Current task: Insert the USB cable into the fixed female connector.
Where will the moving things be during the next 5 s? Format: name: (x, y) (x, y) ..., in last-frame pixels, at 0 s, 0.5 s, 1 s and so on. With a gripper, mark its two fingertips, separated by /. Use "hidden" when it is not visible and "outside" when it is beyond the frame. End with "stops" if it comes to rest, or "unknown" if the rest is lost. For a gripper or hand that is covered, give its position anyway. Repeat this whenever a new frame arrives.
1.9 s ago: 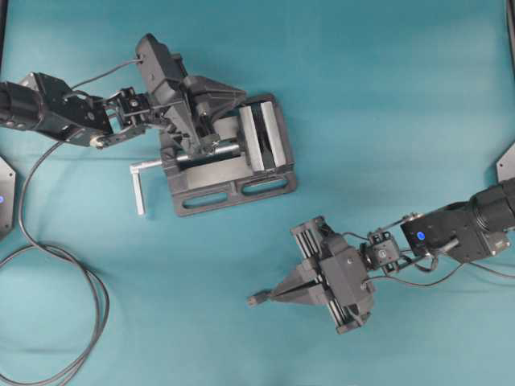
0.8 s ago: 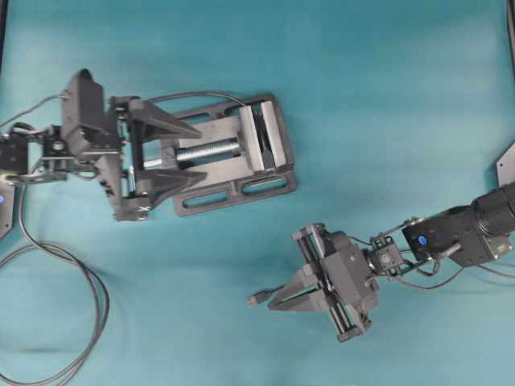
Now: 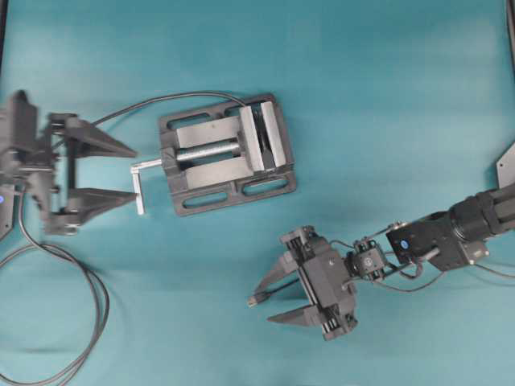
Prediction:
black USB cable plug: (258, 298) (258, 298) (258, 298) (258, 298) (258, 298) (258, 298) (260, 292) (260, 259) (251, 223) (269, 212) (282, 204)
robot's left gripper: (134, 148)/(137, 203) (77, 154)/(74, 212) stops
robot's right gripper: (269, 324)/(253, 288) (263, 315)/(249, 280) (265, 307)/(255, 282) (266, 311)/(258, 292) (265, 308)/(259, 294) (265, 308)/(259, 294) (263, 302)/(258, 288) (262, 266)/(263, 251) (244, 227)/(253, 215) (271, 206)/(285, 199) (276, 210)/(291, 205)

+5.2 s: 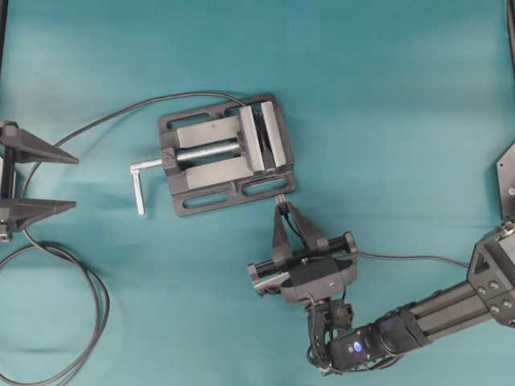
black USB cable plug: (282, 205) (282, 201) (280, 189) (276, 184) (274, 181) (273, 179) (272, 178) (272, 177) stops
robot's right gripper: (276, 211)/(290, 206) (275, 207)/(290, 203) (273, 194)/(287, 191) (269, 190)/(284, 187) (268, 185)/(282, 182) (265, 184)/(280, 181) (265, 183)/(280, 180) (268, 181)/(282, 178) (268, 176)/(282, 173) (265, 171)/(280, 168) (264, 167)/(278, 165)

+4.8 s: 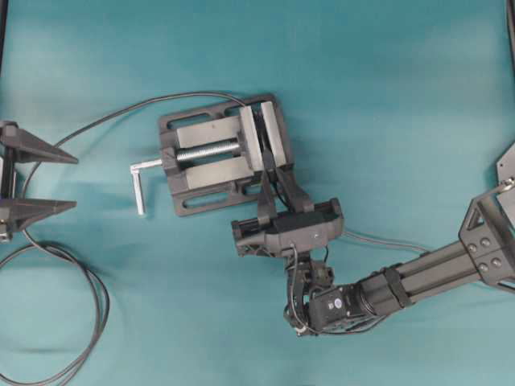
robot's right gripper: (264, 167)/(279, 165) (263, 167)/(278, 164) (263, 167)/(278, 165) (263, 167)/(278, 164) (258, 167)/(282, 162) (257, 167)/(282, 162) (258, 168)/(284, 163) (261, 176)/(287, 171) (257, 189)/(283, 183) (252, 194)/(292, 185) (262, 203)/(308, 188)

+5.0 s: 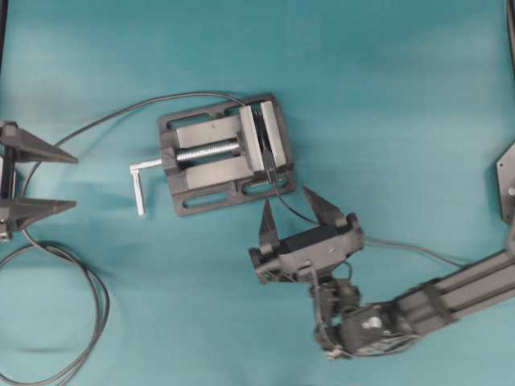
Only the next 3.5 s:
robot's right gripper: (262, 203)/(308, 188) (266, 230)/(301, 201) (294, 236)/(318, 198) (332, 226)/(347, 184) (357, 187)/(370, 144) (406, 156)/(418, 113) (422, 162)/(429, 120) (424, 167)/(429, 121)

